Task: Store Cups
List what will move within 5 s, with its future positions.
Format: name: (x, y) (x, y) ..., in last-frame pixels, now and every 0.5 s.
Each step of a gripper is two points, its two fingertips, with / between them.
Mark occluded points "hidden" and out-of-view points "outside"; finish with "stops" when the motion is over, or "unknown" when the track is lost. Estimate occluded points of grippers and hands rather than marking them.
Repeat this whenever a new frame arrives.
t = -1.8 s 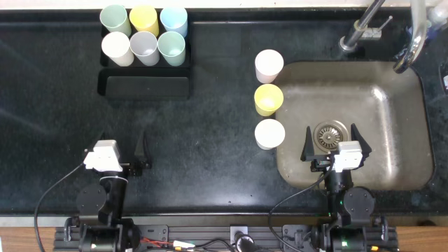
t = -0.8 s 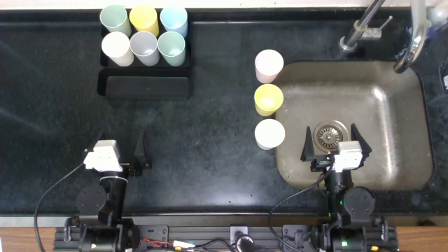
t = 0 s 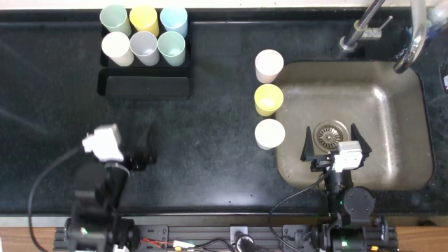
pink cup: (269, 66) (269, 66) (269, 66) (269, 66) (269, 66) (268, 66) (264, 63) (206, 44) (134, 61) (108, 74) (107, 68)
robot's left gripper: (112, 129)/(146, 126) (164, 54)/(201, 50) (227, 57)/(264, 60) (238, 52)/(273, 51) (233, 56)/(266, 53) (230, 58)/(262, 55) (247, 56)/(249, 56) (221, 48)/(222, 48) (90, 75)/(91, 75) (87, 78)/(88, 78) (89, 72)/(90, 72)

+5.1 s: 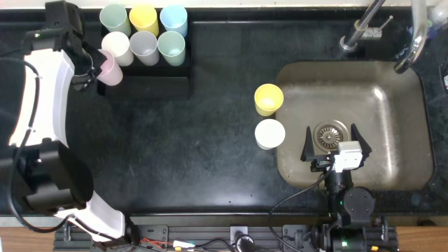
pink cup: (108, 67) (110, 69) (111, 71) (113, 76) stops
yellow cup: (268, 99) (268, 99) (268, 99) (268, 99) (268, 99) (268, 99) (268, 99) (268, 99) (268, 99) (266, 99) (246, 77)
robot's left gripper: (90, 72)/(90, 72) (93, 74)/(94, 74) (94, 76)/(95, 75) (97, 80)/(97, 80) (92, 93)/(108, 66) (82, 100)/(102, 68) (197, 93)/(231, 80) (236, 114)/(271, 110) (231, 101)/(265, 94) (242, 98)/(259, 95) (241, 76)/(241, 76)

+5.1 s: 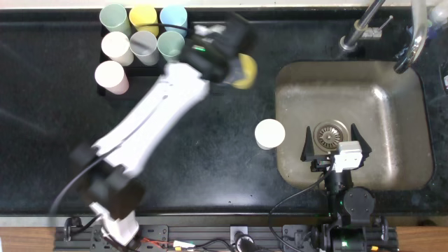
yellow cup: (242, 71) (130, 76) (138, 72) (144, 72) (145, 74) (144, 74) (145, 76) stops
robot's left gripper: (222, 70)/(222, 70) (114, 82)/(114, 82) (123, 77)/(123, 77) (128, 75)/(129, 74) (129, 78)/(129, 78) (129, 79)/(129, 78) (131, 80)/(131, 79) (118, 95)/(140, 69) (90, 74)/(128, 53) (83, 101)/(120, 101) (99, 122)/(132, 121)

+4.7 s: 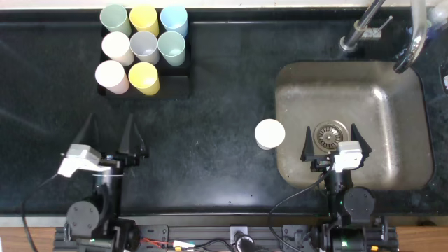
robot's left gripper: (93, 111)/(129, 113) (107, 126)/(139, 124) (111, 129)/(144, 128) stops
robot's right gripper: (312, 128)/(352, 126) (312, 128)/(352, 126) (312, 128)/(352, 126) (312, 128)/(352, 126) (312, 128)/(352, 126) (306, 131)/(345, 126) (323, 120)/(370, 113) (301, 118)/(340, 105) (279, 131)/(308, 112) (274, 135)/(301, 117) (273, 134)/(300, 117)

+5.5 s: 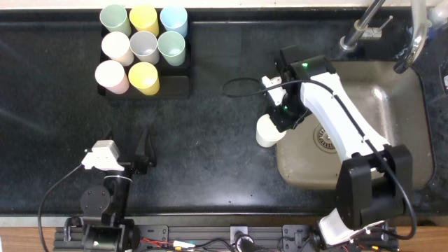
white cup: (270, 130) (228, 85) (189, 59) (179, 67) (177, 70) (175, 74) (176, 78) stops
robot's right gripper: (285, 126)/(285, 125) (248, 60)/(248, 60) (198, 58)/(198, 57) (196, 64)/(196, 64) (190, 68)/(190, 68) (188, 71)/(188, 71) (190, 71)/(190, 71) (193, 75)/(193, 75) (181, 86)/(205, 64) (182, 77)/(207, 57) (204, 51)/(241, 30)

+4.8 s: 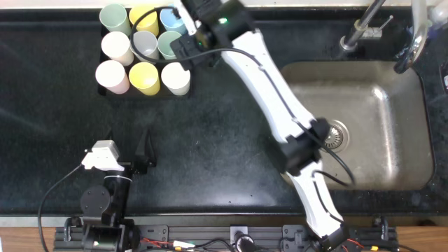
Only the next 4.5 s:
robot's right gripper: (186, 59)/(215, 38) (317, 28)/(372, 24) (331, 106)/(373, 114) (340, 106)/(383, 114) (348, 107)/(392, 115) (340, 118)/(381, 126) (325, 124)/(363, 131) (333, 123)/(370, 133) stops

